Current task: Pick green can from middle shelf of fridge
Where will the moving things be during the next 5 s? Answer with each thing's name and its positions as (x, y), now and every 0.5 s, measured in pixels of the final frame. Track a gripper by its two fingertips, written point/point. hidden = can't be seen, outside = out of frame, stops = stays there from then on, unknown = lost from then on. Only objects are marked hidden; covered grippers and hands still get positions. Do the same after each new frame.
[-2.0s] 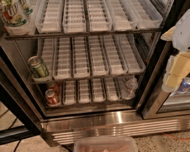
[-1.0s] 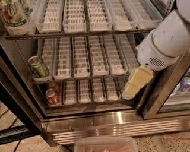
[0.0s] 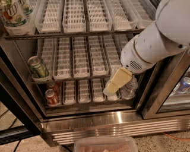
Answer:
robot gripper: (106, 94)/(126, 49) (88, 102)/(111, 60) (68, 109)/(93, 70) (59, 102)/(88, 63) (57, 100)/(87, 62) (54, 104)/(87, 67) (50, 114)/(88, 81) (44, 113)/(88, 84) (41, 108)/(86, 81) (42, 101)/(87, 77) (42, 86)/(85, 67)

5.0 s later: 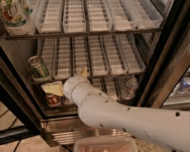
robot gripper: (42, 86)/(85, 67) (42, 81)/(85, 65) (40, 81)/(83, 66) (35, 84)/(80, 69) (33, 82)/(78, 69) (34, 80)/(79, 68) (31, 79)/(75, 64) (30, 84)/(72, 64) (28, 88)/(69, 64) (23, 87)/(65, 64) (20, 84)/(62, 63)

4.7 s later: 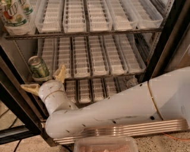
robot gripper: (21, 86)/(64, 64) (19, 83)/(62, 63) (20, 80)/(60, 62) (23, 76)/(58, 61) (25, 74)/(57, 61) (26, 73)/(56, 62) (27, 73)/(55, 62) (27, 72)/(55, 61) (29, 70)/(53, 61) (30, 69)/(50, 62) (29, 69)/(49, 62)

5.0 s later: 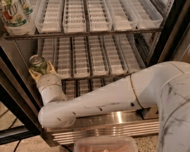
green soda can: (40, 66) (39, 64) (37, 62) (35, 60) (33, 58) (41, 60) (50, 61) (59, 61) (68, 57) (72, 60) (75, 65)
robot gripper: (29, 69)/(49, 62) (28, 66)/(48, 60) (26, 64)/(47, 58) (23, 62)/(45, 55) (21, 61)/(43, 53) (28, 62)/(52, 56) (37, 63)/(61, 58) (47, 61)/(70, 58) (57, 56)/(79, 55) (62, 56)/(81, 56) (67, 59)/(84, 60)

